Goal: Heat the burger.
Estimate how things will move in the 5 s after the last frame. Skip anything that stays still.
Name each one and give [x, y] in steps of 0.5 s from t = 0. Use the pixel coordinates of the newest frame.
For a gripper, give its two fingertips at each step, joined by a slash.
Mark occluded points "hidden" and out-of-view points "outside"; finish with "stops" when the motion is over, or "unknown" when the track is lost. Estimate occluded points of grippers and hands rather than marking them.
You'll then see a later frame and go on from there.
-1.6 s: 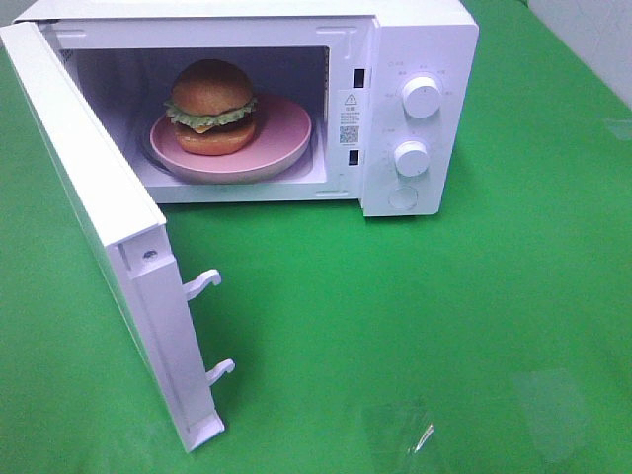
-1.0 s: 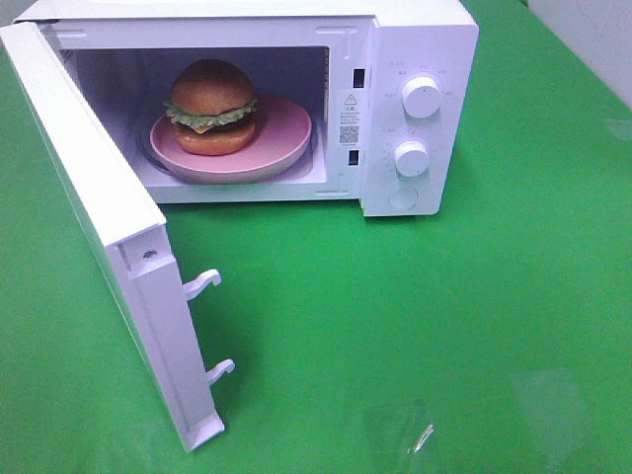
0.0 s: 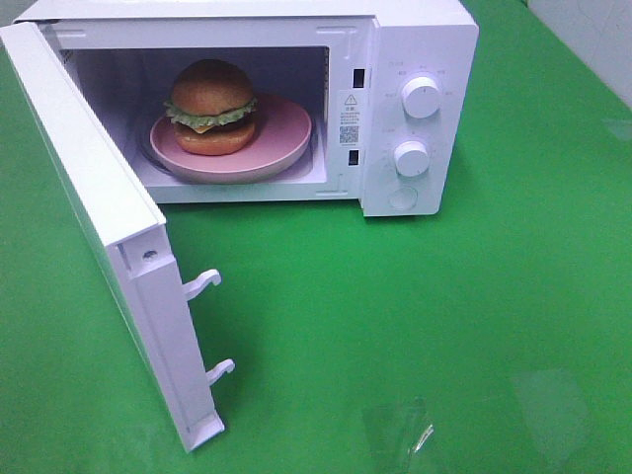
white microwave door: [111, 225] [111, 225] [111, 225] [111, 225] [111, 225] [111, 225] [111, 225] [111, 225] [111, 225] [111, 225] [126, 217]

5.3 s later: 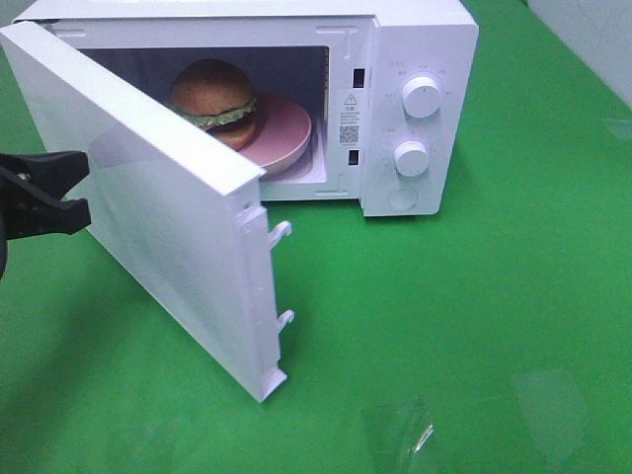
white microwave door: [149, 204] [195, 158] [202, 134] [204, 124] stops
left gripper: [86, 163]/[89, 214] [131, 123]/[144, 167] [196, 107]/[218, 142] [262, 103]/[289, 136] [305, 110]/[331, 143] [317, 170]/[345, 199] [210, 220]/[276, 245] [25, 237]/[140, 245] outside outside outside

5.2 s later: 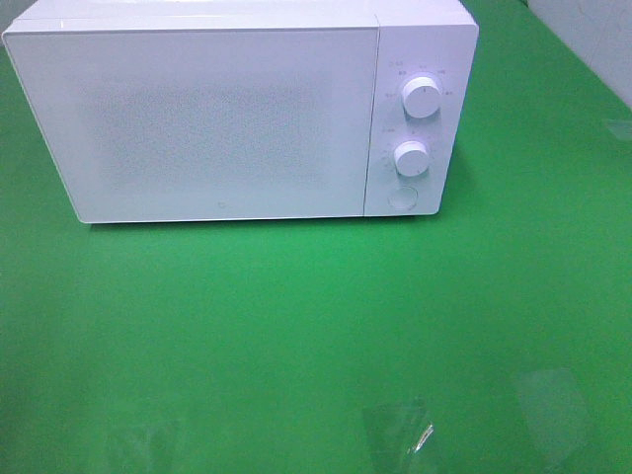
right gripper: outside outside outside outside outside outside outside outside outside [512, 130]/[602, 134] [438, 155]/[539, 157]

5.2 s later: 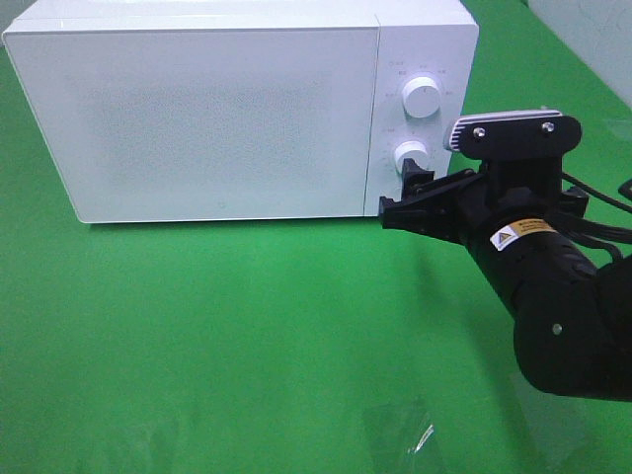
right gripper: [409, 165]/[513, 166] [379, 158]/[486, 158] [377, 151]/[482, 153] [381, 150]/[475, 152] [387, 152]/[453, 155] [393, 154]/[431, 158] [404, 145]/[416, 171] [410, 141]/[410, 177] [409, 140]/[408, 179] [404, 137]/[409, 184] [402, 138]/[419, 154]

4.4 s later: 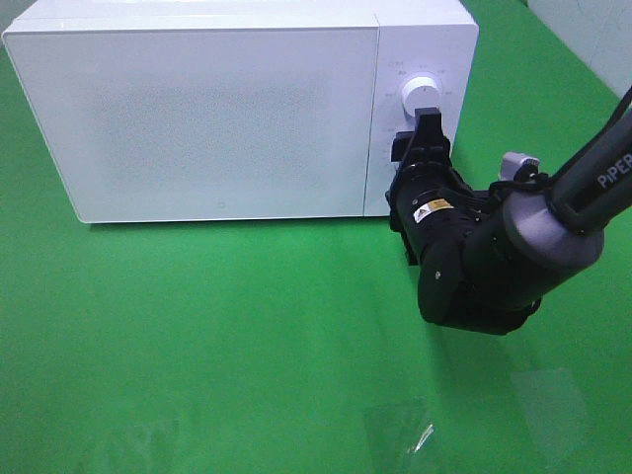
right gripper: [404, 136]/[407, 190] [402, 138]/[417, 160] [400, 140]/[428, 130] [398, 141]/[438, 100] outside outside outside outside outside outside outside

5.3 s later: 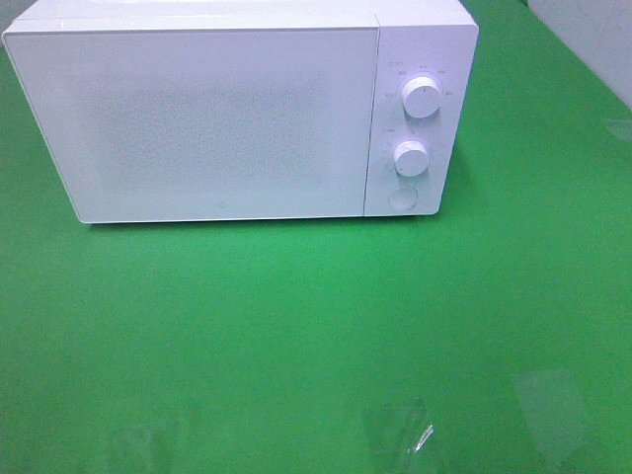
right gripper: outside outside outside [572, 85]/[617, 89] [519, 133]/[561, 136] [477, 161]/[515, 164] [447, 164]/[480, 168] [420, 168]/[447, 173] [428, 184]/[437, 196] [419, 214]/[422, 226] [412, 230]/[416, 239]

